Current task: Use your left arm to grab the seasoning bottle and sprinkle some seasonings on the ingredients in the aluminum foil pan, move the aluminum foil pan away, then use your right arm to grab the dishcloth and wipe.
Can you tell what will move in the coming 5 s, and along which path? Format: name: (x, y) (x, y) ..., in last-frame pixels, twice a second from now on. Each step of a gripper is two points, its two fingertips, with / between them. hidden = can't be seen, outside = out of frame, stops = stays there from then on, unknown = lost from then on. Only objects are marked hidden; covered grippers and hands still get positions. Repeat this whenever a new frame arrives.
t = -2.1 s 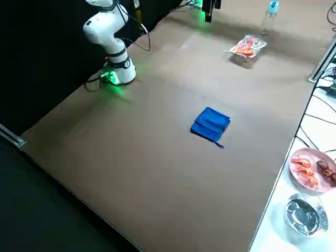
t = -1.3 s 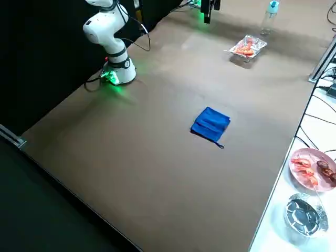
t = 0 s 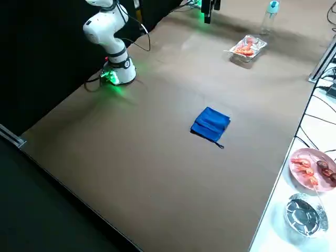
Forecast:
clear seasoning bottle with blue cap: (269, 18) (269, 18) (269, 18) (269, 18) (269, 18) (269, 18) (269, 18) (269, 18) (271, 15) (274, 12) (276, 8)
robot's left gripper: outside (284, 5)/(272, 1) (279, 11)/(267, 7) (277, 13)/(265, 10) (275, 14)/(266, 11) (274, 14)/(266, 12) (274, 14)/(267, 12) (273, 14)/(267, 12) (271, 14)/(268, 13) (272, 14)/(269, 13) (278, 5)/(275, 4)
robot's right gripper: (207, 23)/(216, 11) (207, 24)/(216, 12) (207, 24)/(215, 12) (207, 24)/(216, 12) (207, 26)/(215, 14) (206, 30)/(215, 18) stops

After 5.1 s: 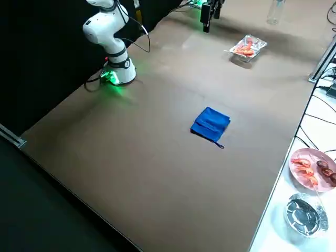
clear seasoning bottle with blue cap: (276, 8) (277, 4) (279, 0) (276, 2) (273, 4) (270, 9) (267, 14) (265, 17) (266, 19) stops
robot's left gripper: (279, 3)/(276, 3) outside outside outside outside (273, 0)/outside (269, 5)/(266, 5) (269, 8)/(266, 7) (271, 9)/(268, 9) stops
robot's right gripper: (206, 31)/(215, 19) (207, 32)/(215, 20) (207, 32)/(215, 20) (207, 32)/(215, 20) (207, 32)/(215, 20) (204, 34)/(213, 22) (202, 40)/(213, 28) (214, 72)/(222, 59) (218, 106)/(226, 93) (221, 120)/(228, 107) (220, 122)/(225, 113)

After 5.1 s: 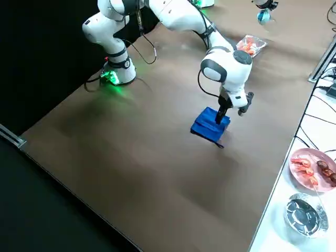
clear seasoning bottle with blue cap: (267, 20) (272, 10) (277, 1) (278, 5) (280, 9) (281, 12) (281, 14) stops
blue dishcloth: (211, 125) (211, 125) (211, 125) (210, 125) (210, 125) (211, 119) (213, 111) (215, 97) (216, 83) (218, 74) (220, 65)
robot's left gripper: (270, 10)/(267, 10) outside outside outside (285, 4)/(282, 3) (284, 9)/(281, 8) (285, 12)/(282, 11) (294, 5)/(283, 2) outside (278, 1)/outside (263, 17)/(266, 10)
robot's right gripper: (220, 123)/(224, 113) (218, 124)/(222, 116) (216, 125)/(220, 118) (215, 125)/(219, 119) (216, 124)/(217, 121) (212, 119)/(213, 118) (217, 106)/(217, 105) (223, 94)/(224, 93) (224, 69)/(225, 68) (228, 50)/(228, 49) (226, 52)/(227, 51)

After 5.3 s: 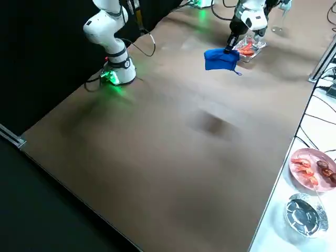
aluminum foil pan with shrimp: (248, 48) (248, 48) (248, 48) (247, 47) (243, 46) (234, 43) (227, 41) (220, 39) (219, 40) stops
blue dishcloth: (221, 60) (221, 60) (221, 60) (220, 60) (222, 58) (225, 56) (234, 55) (242, 55) stops
robot's left gripper: (260, 26)/(264, 20) (254, 39)/(258, 33) (250, 42)/(253, 38) (252, 40)/(252, 40) (250, 39)/(250, 39) (239, 32)/(239, 32) (229, 25)/(229, 25) (225, 29)/(226, 29) (223, 33)/(224, 30) (253, 14)/(255, 7) (274, 1)/outside
robot's right gripper: (226, 52)/(227, 51) (226, 52)/(226, 51) (226, 52)/(226, 51) (226, 52)/(226, 51) (226, 52)/(226, 51) (230, 46)/(230, 45) (240, 47)/(241, 47) (246, 49)/(247, 49) (247, 52)/(247, 51) (249, 50)/(250, 50) (249, 49)/(250, 48)

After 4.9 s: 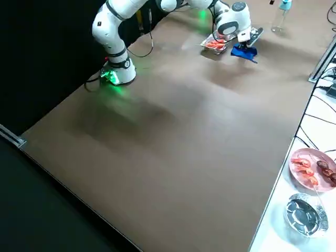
blue dishcloth: (244, 52) (246, 58) (247, 62) (247, 60) (244, 61) (237, 64) (230, 70) (222, 88) (214, 106) (210, 118) (212, 116)
robot's left gripper: (271, 5)/outside outside outside outside stops
robot's right gripper: (249, 48)/(249, 48) (253, 59)/(254, 58) (250, 57)/(251, 56) (250, 53)/(251, 52) (249, 61)/(250, 61) (245, 60)/(246, 60) (236, 64)/(237, 64) (225, 91)/(225, 90) (214, 111)/(215, 110) (215, 113)/(215, 112) (218, 104)/(218, 103)

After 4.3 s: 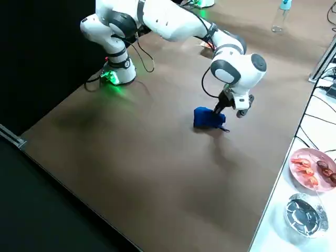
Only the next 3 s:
blue dishcloth: (209, 118) (211, 117) (214, 115) (216, 114) stops
robot's right gripper: (215, 113)/(215, 112) (217, 107)/(218, 106) (221, 107)/(222, 106) (217, 118)/(223, 109) (231, 94)/(236, 81) (233, 44)/(237, 34) (229, 34)/(232, 24)

